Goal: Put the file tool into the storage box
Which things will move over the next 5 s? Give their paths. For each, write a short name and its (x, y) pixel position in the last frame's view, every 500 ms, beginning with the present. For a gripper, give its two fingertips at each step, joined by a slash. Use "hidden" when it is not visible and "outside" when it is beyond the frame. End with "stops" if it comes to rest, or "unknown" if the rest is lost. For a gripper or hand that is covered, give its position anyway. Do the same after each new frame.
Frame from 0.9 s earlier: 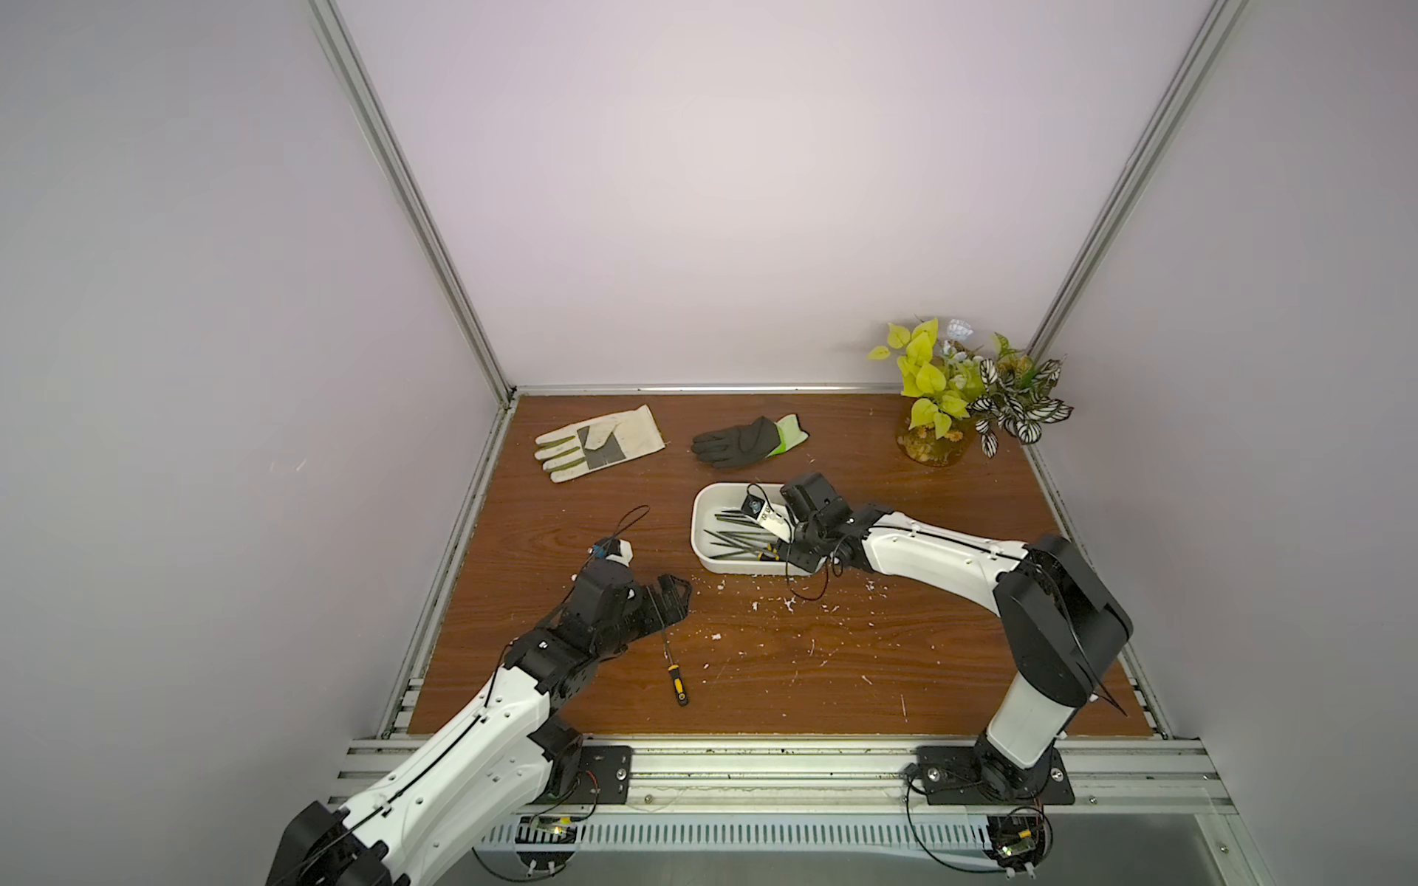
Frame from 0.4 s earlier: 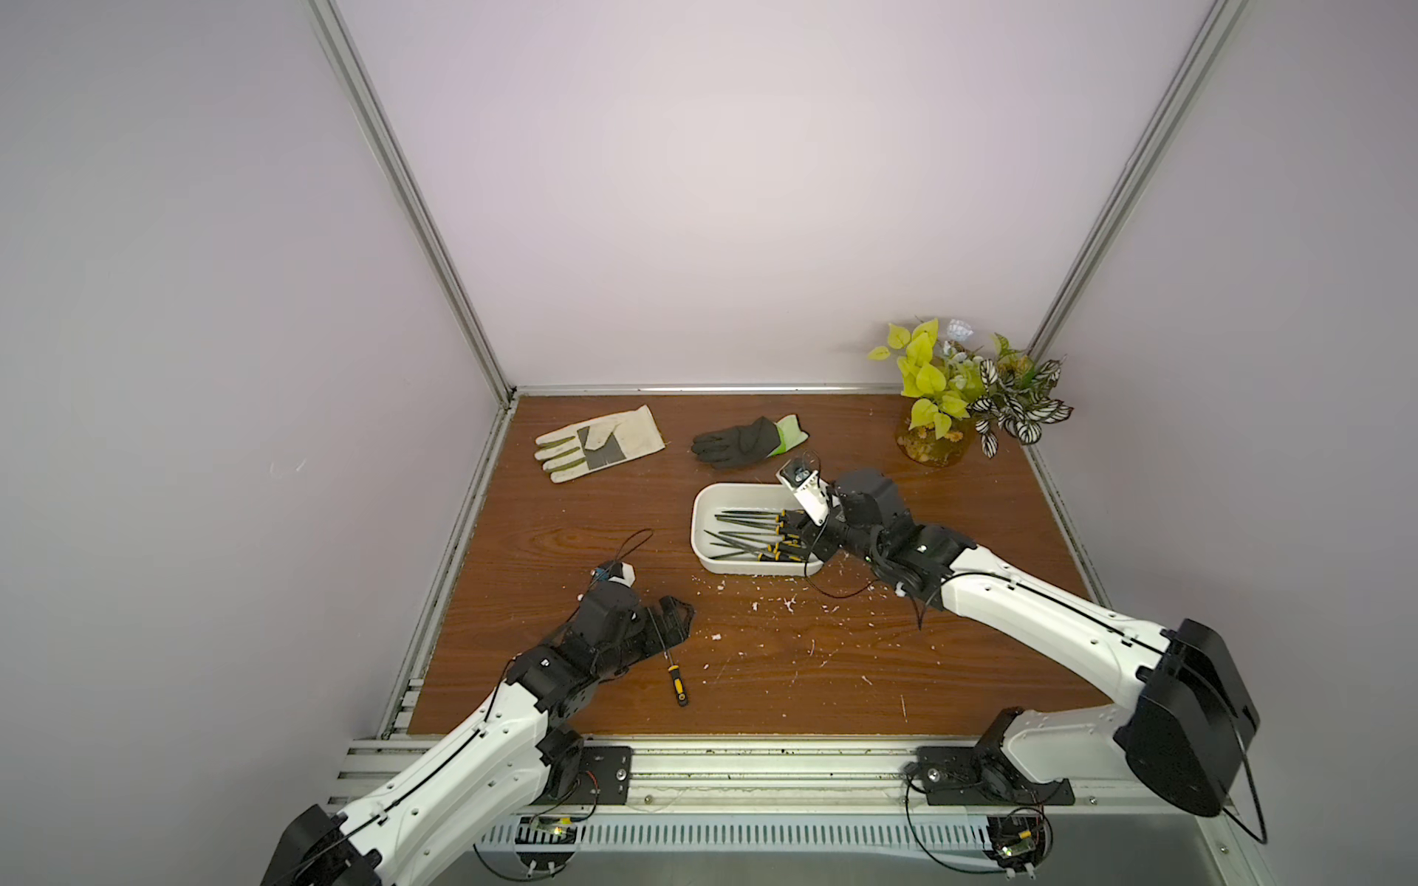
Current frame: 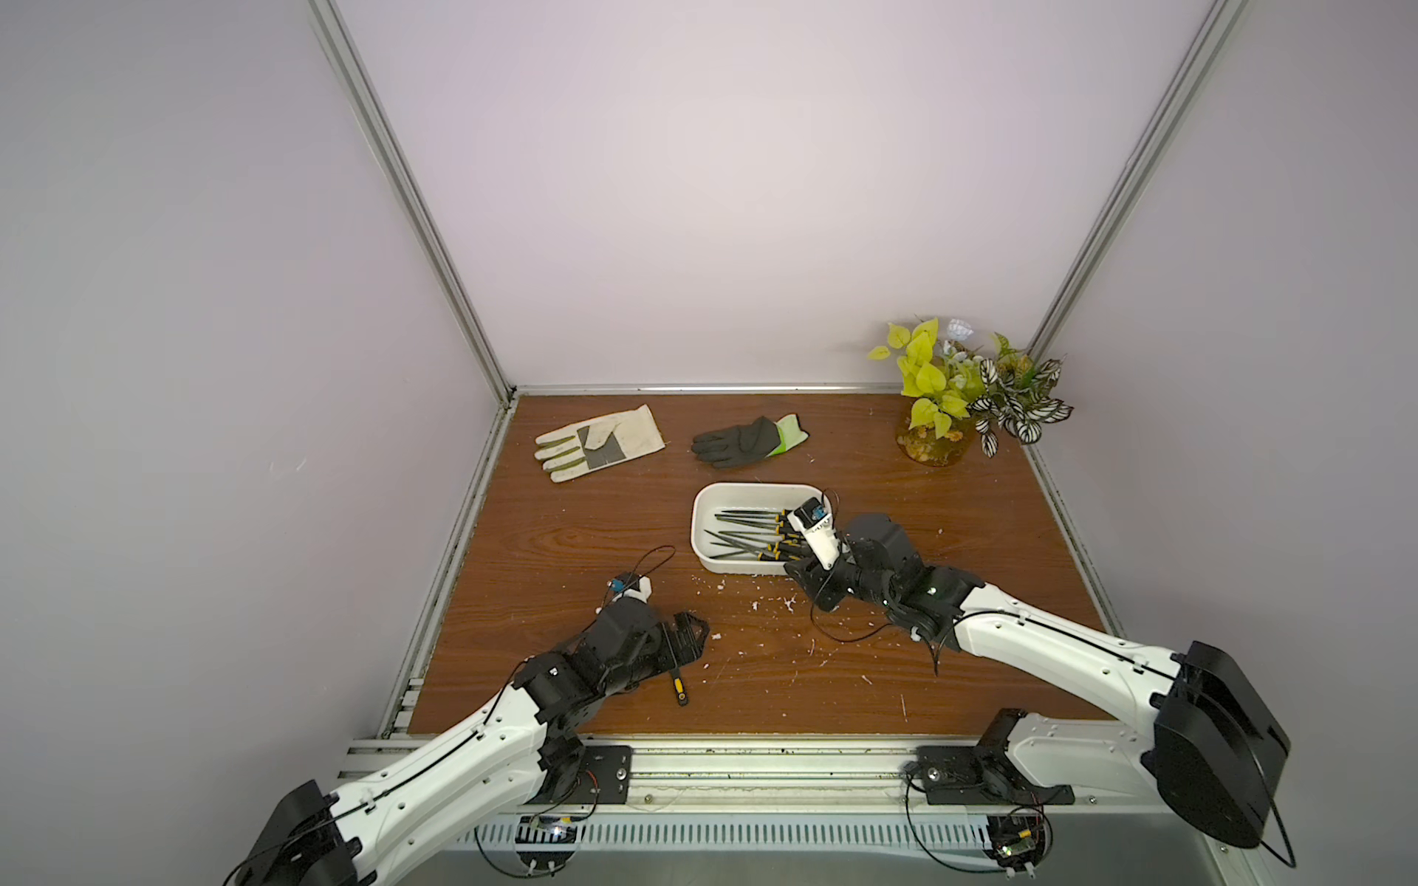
file with black and yellow handle: (671, 660) (673, 660) (689, 658) (702, 656) (702, 656) hidden hidden hidden hidden hidden (760, 518)
left gripper: (685, 616)/(705, 631) (690, 629)/(708, 645) (705, 633)/(724, 649) (722, 611)/(742, 625) (649, 554)/(667, 565) (639, 570)/(657, 581) (634, 576)/(651, 587) (633, 576)/(651, 587) (632, 576)/(651, 587) (633, 547)/(655, 554) (636, 523)/(660, 525)
right gripper: (787, 569)/(800, 554) (792, 581)/(806, 564) (793, 583)/(806, 565) (789, 600)/(802, 585) (740, 678)/(756, 662) (699, 686)/(717, 671) (688, 689)/(703, 675) (695, 688)/(706, 677) (694, 687)/(705, 676) (709, 664)/(720, 653) (782, 554)/(791, 543)

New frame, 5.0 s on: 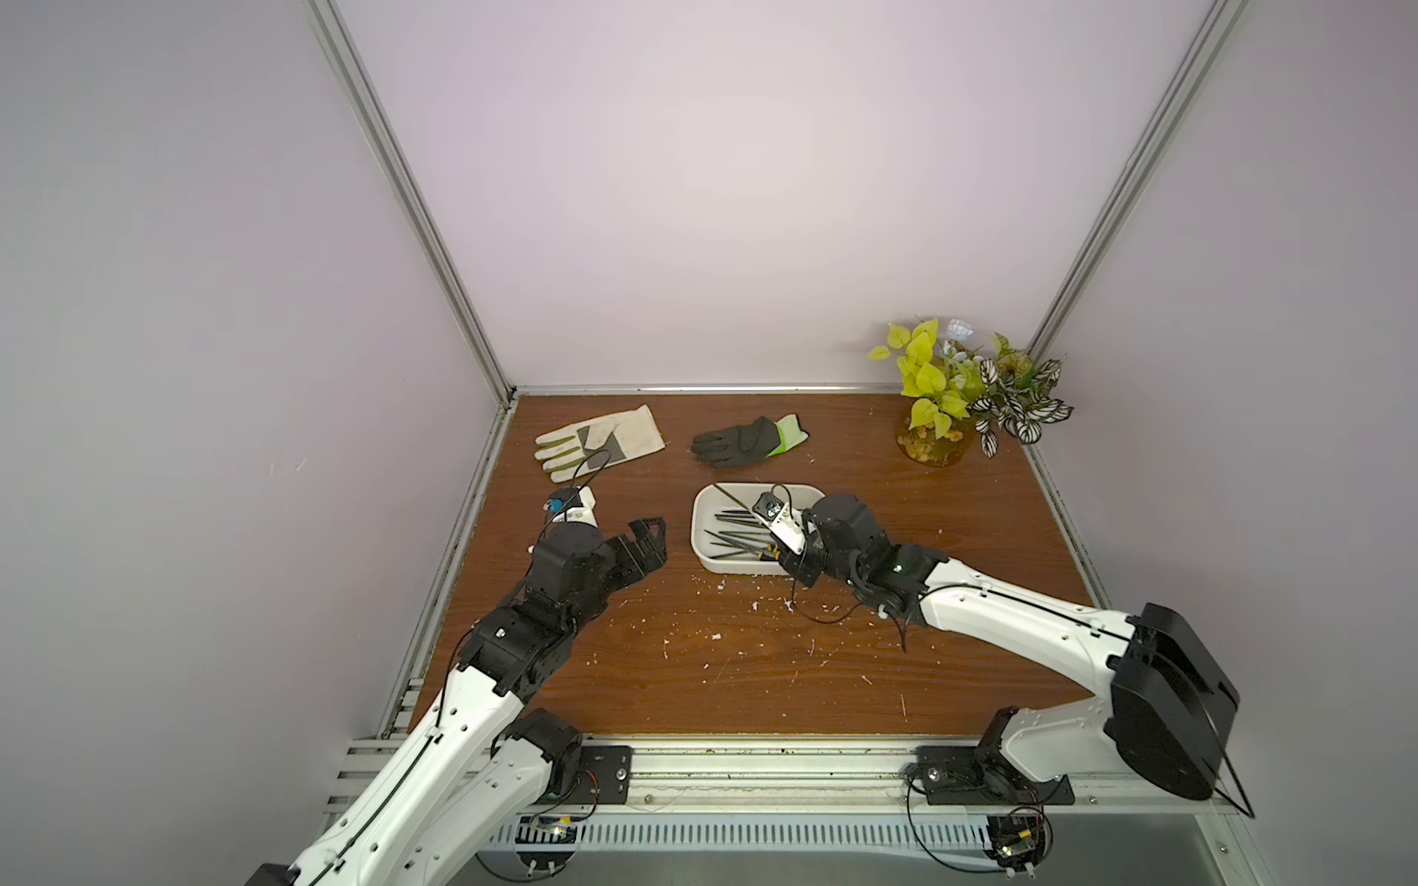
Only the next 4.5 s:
left gripper: (636, 523)/(660, 525) (640, 525)/(665, 527) (640, 527)/(665, 529) (644, 526)/(663, 526) (588, 529)/(642, 520) (545, 531)/(623, 520) (538, 529)/(613, 526) stops
right gripper: (782, 554)/(791, 543) (787, 552)/(795, 538) (782, 547)/(791, 532) (781, 541)/(789, 521) (845, 521)/(898, 513) (906, 515)/(986, 521) (928, 523)/(1006, 533) stops

